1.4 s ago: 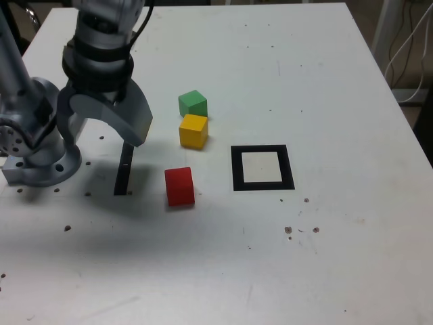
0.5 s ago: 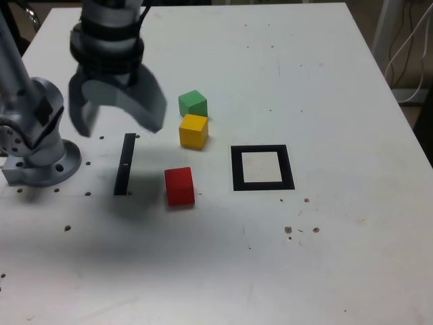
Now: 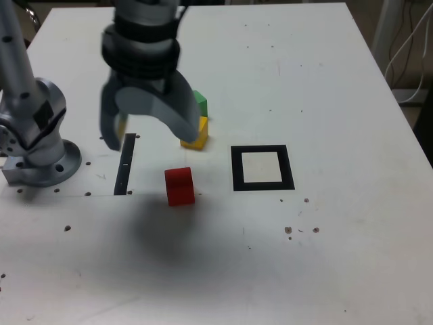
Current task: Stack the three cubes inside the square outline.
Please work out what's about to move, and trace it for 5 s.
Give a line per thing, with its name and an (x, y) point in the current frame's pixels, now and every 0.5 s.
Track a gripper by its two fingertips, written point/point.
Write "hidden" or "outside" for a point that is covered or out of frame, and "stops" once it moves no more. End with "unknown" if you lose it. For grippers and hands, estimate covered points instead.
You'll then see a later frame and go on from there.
red cube: (180, 187) (180, 187) (180, 187) (180, 187) (179, 185) (197, 173) (227, 155) (250, 148) (258, 156) (260, 160) (260, 162)
gripper: (189, 152)/(122, 137) (208, 194)/(145, 181) (203, 207)/(150, 198) (205, 198)/(164, 193) (195, 192)/(164, 188) (203, 176)/(187, 175) (243, 155)/(227, 151) (255, 153)/(240, 151) (264, 160)/(246, 157) (287, 171)/(245, 162) (301, 152)/(243, 143)

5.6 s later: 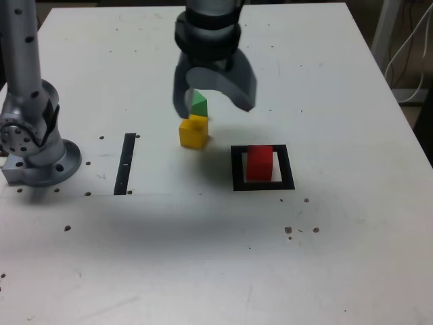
yellow cube: (194, 131) (194, 131) (194, 131) (191, 119) (189, 106) (206, 111) (235, 127) (260, 141) (263, 145) stops
gripper: (247, 118)/(190, 107) (220, 131)/(172, 121) (218, 142)/(177, 133) (202, 144)/(180, 139) (192, 133)/(179, 130) (217, 105)/(203, 103) (253, 140)/(239, 138) (262, 153)/(247, 151) (271, 160)/(251, 157) (297, 164)/(248, 154) (298, 145)/(236, 132)

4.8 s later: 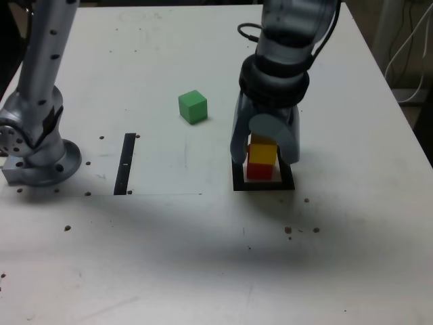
green cube: (193, 107) (193, 107) (193, 107) (193, 107) (191, 109) (190, 111) (196, 68) (235, 83) (245, 96) (254, 109) (261, 120)
gripper: (305, 162)/(244, 150) (267, 109)/(207, 96) (224, 107)/(172, 97) (214, 113)/(168, 104) (207, 119)/(177, 114) (194, 120)/(178, 117) (203, 81)/(184, 77) (242, 97)/(222, 91) (260, 123)/(239, 116) (266, 131)/(246, 123) (268, 134)/(249, 125)

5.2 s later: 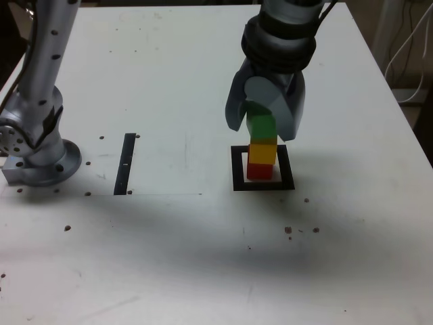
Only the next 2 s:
gripper: (268, 133)/(248, 124) (277, 141)/(249, 130) (303, 147)/(243, 124) (283, 77)/(214, 64) (201, 102)/(138, 86)

